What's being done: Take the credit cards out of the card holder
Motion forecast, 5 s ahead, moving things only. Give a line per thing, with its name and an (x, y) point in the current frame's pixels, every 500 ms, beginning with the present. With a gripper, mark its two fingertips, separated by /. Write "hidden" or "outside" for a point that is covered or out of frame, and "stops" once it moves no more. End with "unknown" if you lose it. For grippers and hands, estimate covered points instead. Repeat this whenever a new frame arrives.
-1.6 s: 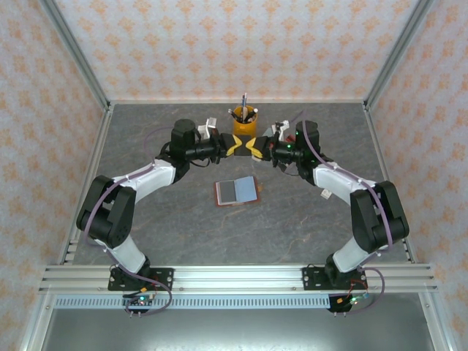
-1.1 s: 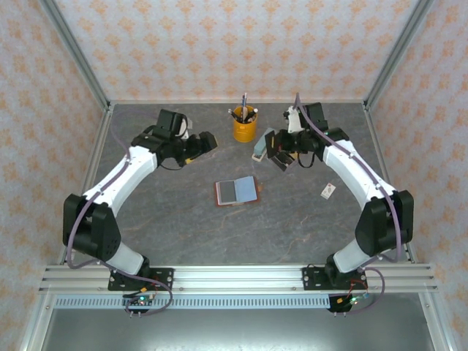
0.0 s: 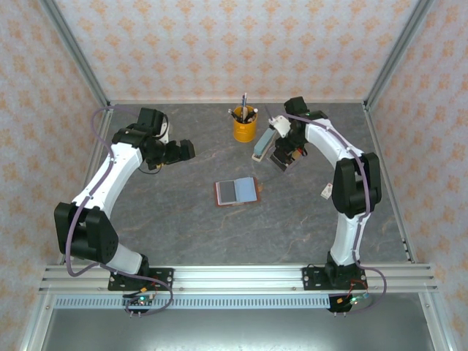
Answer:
robot's left gripper: (166, 162)/(190, 155) (166, 162)/(190, 155) (163, 164)/(188, 156) (153, 176)/(177, 165) (160, 180)/(182, 167) (184, 183)/(197, 175) (212, 190)/(219, 186) (220, 188)/(225, 185) stops
robot's right gripper: (284, 148)/(284, 148) (283, 152)/(287, 149) (282, 138)/(292, 136) (237, 177)/(251, 177) (230, 193)/(244, 191) (233, 193)/(242, 192) stops

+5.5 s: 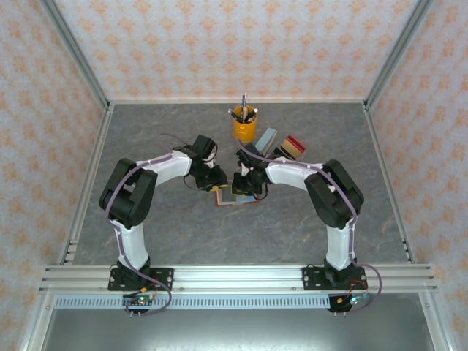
brown card holder: (238, 192) (237, 192) (236, 192) (236, 192) (232, 192) stops
black card with lettering: (228, 192) (228, 192) (228, 192) (227, 192) (224, 192) (224, 192) (234, 193) (237, 194) stops
robot's left gripper: (220, 188)/(225, 186) (219, 188)/(224, 185) (218, 188)/(224, 186) (222, 188)/(227, 186) (220, 185)/(221, 185) (219, 188)/(228, 185) (232, 188)/(241, 184) (232, 184)/(239, 180) (216, 183)/(222, 180) (225, 187)/(229, 185) (227, 189)/(231, 186)
robot's right gripper: (235, 193)/(237, 193) (236, 193)/(237, 193) (236, 193)/(236, 193) (235, 193)/(236, 193) (233, 189)/(242, 191) (239, 178)/(251, 180) (245, 171)/(258, 174) (253, 170)/(263, 172) (241, 183)/(246, 183) (245, 190)/(246, 190) (246, 191)/(247, 191)

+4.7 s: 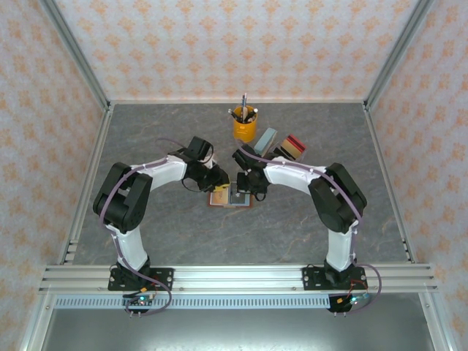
black card with lettering: (237, 194) (238, 194) (238, 194) (238, 193) (237, 193) (237, 192) (231, 189) (222, 185) (216, 178) (223, 158) (228, 148)
robot's left gripper: (225, 187)/(229, 185) (228, 190)/(232, 187) (229, 190)/(233, 188) (230, 190)/(234, 188) (231, 189)/(234, 188) (231, 189)/(232, 188) (230, 188)/(230, 188) (222, 188)/(222, 187) (209, 174)/(210, 174) (216, 154)/(217, 153) (220, 144)/(221, 144)
robot's right gripper: (246, 190)/(247, 190) (247, 191)/(247, 191) (247, 191)/(247, 191) (246, 190)/(246, 191) (246, 190)/(246, 190) (246, 190)/(246, 190) (246, 190)/(246, 190) (245, 190)/(246, 190) (240, 179)/(248, 180) (234, 147)/(247, 157) (228, 142)/(234, 148)

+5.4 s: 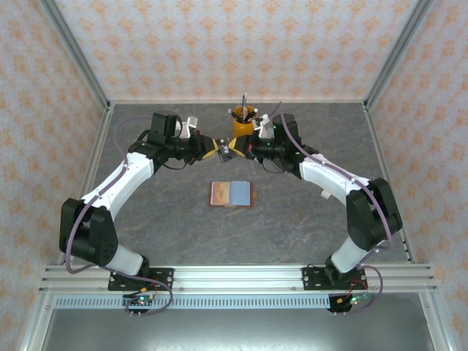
black card with lettering: (226, 149) (247, 147) (269, 146) (283, 146) (281, 153) (281, 157) (281, 157) hidden hidden (281, 157) (281, 157)
robot's left gripper: (216, 149)/(218, 148) (170, 160)/(194, 154) (147, 161)/(176, 158) (150, 165)/(178, 160) (153, 166)/(181, 161) (154, 166)/(181, 162) (160, 172)/(186, 167) (164, 187)/(189, 178) (176, 188)/(196, 177) (204, 189)/(211, 186) (211, 187)/(214, 186)
robot's right gripper: (231, 146)/(231, 146) (261, 141)/(261, 141) (296, 133)/(296, 133) (285, 140)/(285, 140) (283, 147)/(283, 147) (281, 148)/(286, 145) (282, 138)/(293, 138) (233, 168)/(246, 171) (229, 180)/(236, 184) (229, 183)/(232, 185) (228, 188)/(230, 189)

